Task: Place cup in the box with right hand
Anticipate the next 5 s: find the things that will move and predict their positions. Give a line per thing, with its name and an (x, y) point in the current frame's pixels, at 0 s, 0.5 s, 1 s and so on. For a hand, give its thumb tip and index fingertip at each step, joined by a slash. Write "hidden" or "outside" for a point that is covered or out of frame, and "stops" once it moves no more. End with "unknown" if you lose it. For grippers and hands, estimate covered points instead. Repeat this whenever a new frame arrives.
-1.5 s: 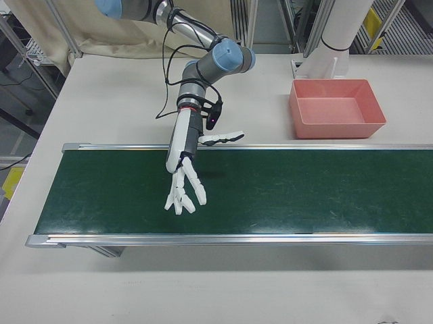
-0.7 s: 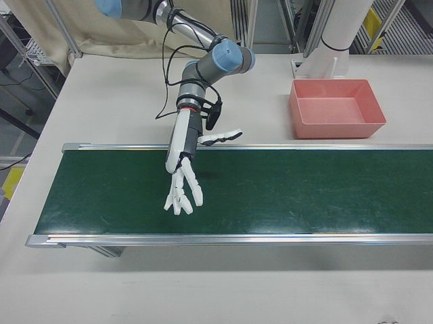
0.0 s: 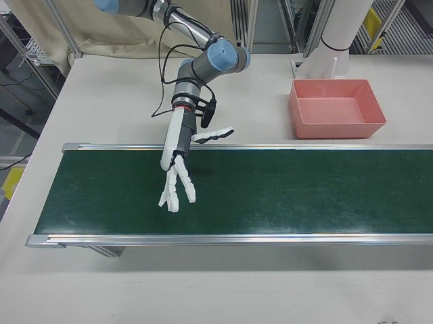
blue plastic cup: hidden hidden hidden hidden hidden hidden hidden hidden hidden (395, 167) (370, 166)
white robot hand: (234, 130)/(192, 202) (237, 131)/(201, 203) (240, 131)/(210, 204) (244, 136)/(213, 204) (249, 142)/(218, 203) (254, 146)/(225, 202) (263, 146)/(238, 201) (261, 148)/(236, 198) (258, 150)/(234, 196) (256, 150)/(233, 194) (258, 147)/(234, 194)

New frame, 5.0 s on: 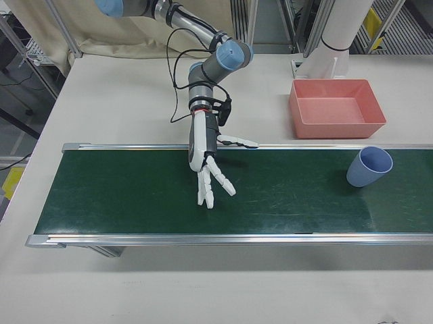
blue plastic cup: (369, 166) (344, 166) (319, 166) (293, 166) (267, 166) (241, 166) (236, 156) (235, 144) (298, 99) (336, 73) (330, 84)
white robot hand: (258, 146)/(234, 194) (259, 146)/(235, 194) (260, 145)/(237, 194) (258, 148)/(236, 194) (256, 151)/(234, 195) (254, 154)/(233, 195) (247, 142)/(237, 184) (240, 128)/(243, 171) (296, 85)/(313, 124) (335, 57)/(360, 95) (344, 52)/(366, 95)

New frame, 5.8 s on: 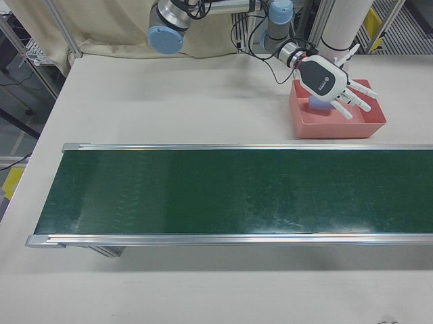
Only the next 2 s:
white robot hand: (359, 45)/(377, 97) (338, 41)/(352, 98) (317, 37)/(327, 100) (249, 57)/(234, 137) (149, 77)/(114, 164)

